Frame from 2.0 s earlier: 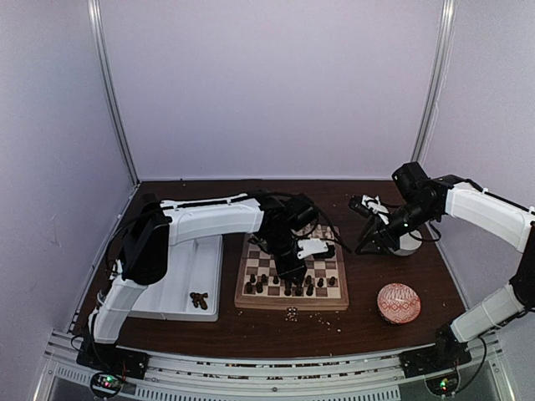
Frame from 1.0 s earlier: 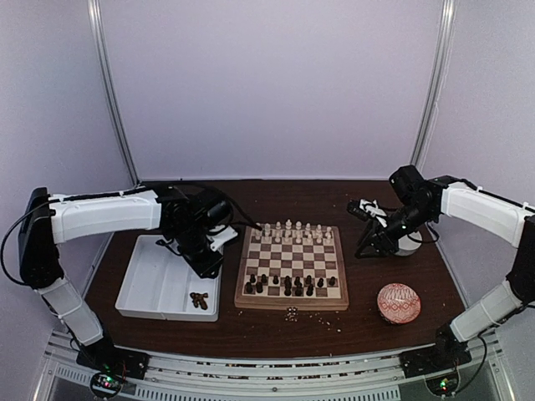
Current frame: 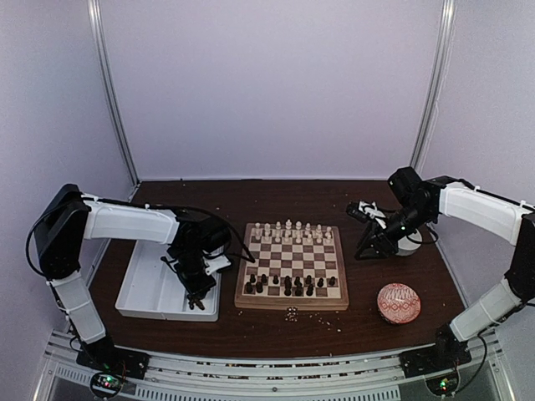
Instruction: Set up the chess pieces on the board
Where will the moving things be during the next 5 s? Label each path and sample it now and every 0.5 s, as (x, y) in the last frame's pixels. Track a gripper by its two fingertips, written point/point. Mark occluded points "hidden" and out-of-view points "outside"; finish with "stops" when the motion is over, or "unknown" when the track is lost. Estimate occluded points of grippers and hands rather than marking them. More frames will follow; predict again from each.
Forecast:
dark chess rook: (201, 296) (202, 291) (204, 287) (203, 287) (203, 287) (203, 284) (206, 277) (209, 269) (230, 245) (254, 227) (262, 225)
robot's left gripper: (198, 292)/(202, 297) (193, 292)/(198, 299) (199, 272)/(205, 279) (200, 270)/(206, 276) (200, 280)/(208, 285) (199, 279)/(208, 282) (199, 286)/(206, 287) (201, 284)/(206, 284) (229, 241)/(233, 238) (256, 228)/(258, 224) (262, 221)/(264, 217)
robot's right gripper: (356, 257)/(358, 248) (356, 259)/(357, 250) (356, 259)/(357, 250) (356, 260)/(358, 251) (356, 261)/(358, 252) (356, 261)/(358, 252) (357, 262)/(358, 253) (356, 260)/(357, 251) (327, 227)/(333, 210) (266, 219)/(276, 208) (262, 225)/(273, 217)

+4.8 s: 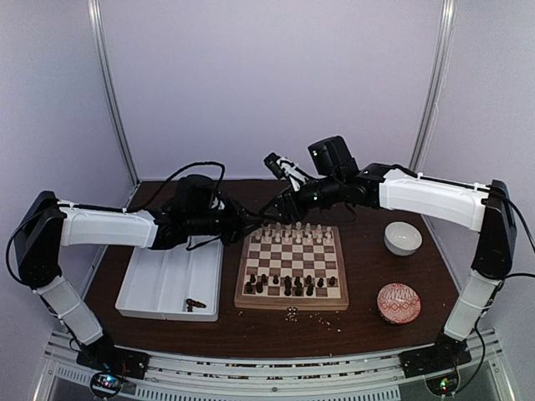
dark chess rook: (262, 225) hidden hidden hidden hidden (306, 235) (331, 260) (332, 280) (333, 289) stops
robot's left gripper: (261, 223)/(263, 219) (263, 219)/(264, 215) (265, 220)/(267, 215) (265, 221)/(266, 216) (265, 220)/(267, 216) (264, 220)/(269, 211) (218, 198)/(228, 195) (200, 210)/(211, 210) (198, 217)/(209, 217) (199, 218)/(209, 219) (199, 223)/(209, 223)
robot's right gripper: (260, 214)/(271, 205) (263, 224)/(272, 218) (263, 222)/(270, 217) (264, 223)/(268, 220) (264, 226)/(267, 224) (285, 232)/(287, 229) (338, 264)/(337, 260) (341, 290)/(340, 287) (342, 293)/(342, 290) (342, 293)/(342, 289) (340, 293)/(341, 285)

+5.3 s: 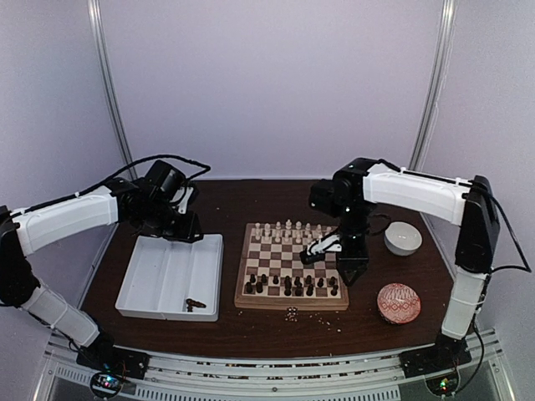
dark chess knight: (196, 303) (196, 303) (198, 303) (199, 294) (199, 282) (201, 282) (203, 280) (216, 269) (229, 258) (244, 255) (261, 269)
dark chess bishop: (190, 307) (190, 307) (189, 304) (192, 296) (196, 287) (196, 287) (196, 287) (196, 286) (195, 284) stops
robot's left gripper: (194, 236)/(203, 237) (189, 289)/(196, 293) (191, 305)/(200, 309) (198, 290)/(207, 292) (196, 267)/(205, 271) (196, 272)/(203, 278) (198, 281)/(203, 287) (197, 282)/(199, 285) (212, 262)/(214, 264) (251, 260)/(251, 261) (263, 276)/(261, 277)
robot's right gripper: (350, 285)/(349, 272) (359, 258)/(362, 246) (350, 254)/(353, 244) (349, 254)/(352, 243) (349, 255)/(351, 245) (349, 258)/(351, 248) (349, 259)/(352, 248) (350, 260)/(352, 250) (336, 224)/(337, 208) (298, 248)/(289, 226) (282, 259)/(274, 242)

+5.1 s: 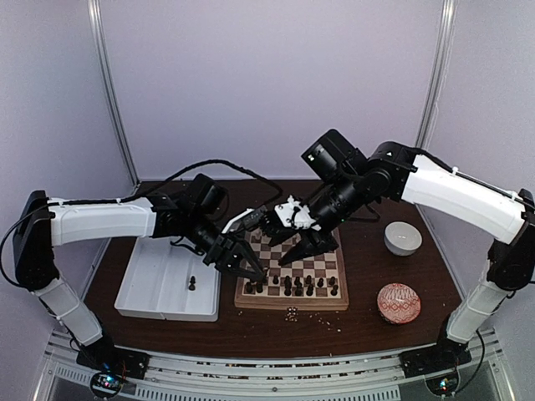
dark chess knight: (265, 272) (266, 272) (266, 272) hidden hidden hidden (323, 289) stops
robot's left gripper: (264, 277)/(262, 278) (264, 276)/(262, 276) (264, 279)/(262, 279) (251, 251)/(252, 254) (219, 232)/(226, 236) (208, 235)/(216, 239) (209, 235)/(217, 239) (210, 236)/(218, 240) (211, 238)/(219, 242) (211, 240)/(219, 243) (186, 260)/(196, 262)
robot's right gripper: (279, 264)/(271, 247) (271, 278)/(263, 265) (266, 276)/(264, 273) (288, 278)/(286, 275) (328, 283)/(326, 280) (330, 286)/(328, 284) (327, 287)/(326, 285) (325, 286)/(324, 284) (324, 287)/(323, 285) (325, 290)/(322, 283) (334, 266)/(330, 256)

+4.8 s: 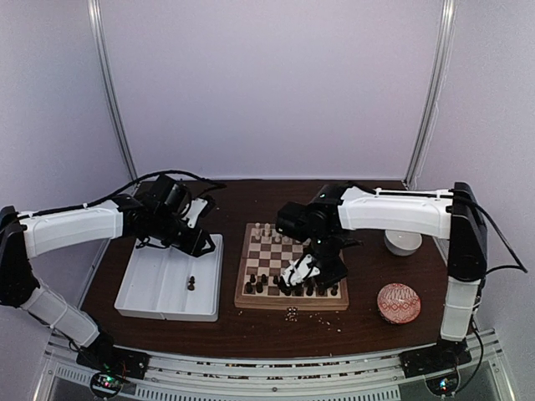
dark chess bishop: (191, 283) (191, 283) (191, 283) hidden hidden hidden (260, 259) (265, 257) (269, 257) (269, 263) (270, 269)
robot's left gripper: (205, 245)/(214, 248) (186, 276)/(197, 278) (189, 282)/(201, 284) (189, 287)/(199, 288) (193, 286)/(197, 287) (218, 261)/(222, 263) (259, 264)/(262, 268) (266, 259)/(269, 263) (267, 259)/(270, 263) (253, 251)/(265, 261) (170, 234)/(203, 240)
robot's right gripper: (327, 286)/(323, 278) (336, 262)/(334, 252) (338, 270)/(336, 260) (338, 274)/(336, 264) (338, 273)/(336, 263) (325, 207)/(333, 193) (284, 242)/(286, 238) (272, 254)/(274, 254) (268, 252)/(269, 253) (268, 252)/(268, 251) (271, 261)/(272, 259)

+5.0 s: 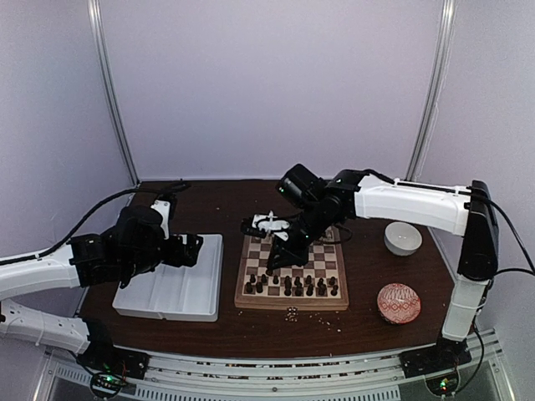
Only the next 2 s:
dark chess bishop: (270, 269) (272, 276) (273, 283) (274, 288) (274, 288)
robot's right gripper: (270, 266)/(270, 263) (270, 279)/(270, 275) (271, 285)/(271, 282) (271, 288)/(272, 283) (267, 277)/(268, 266)

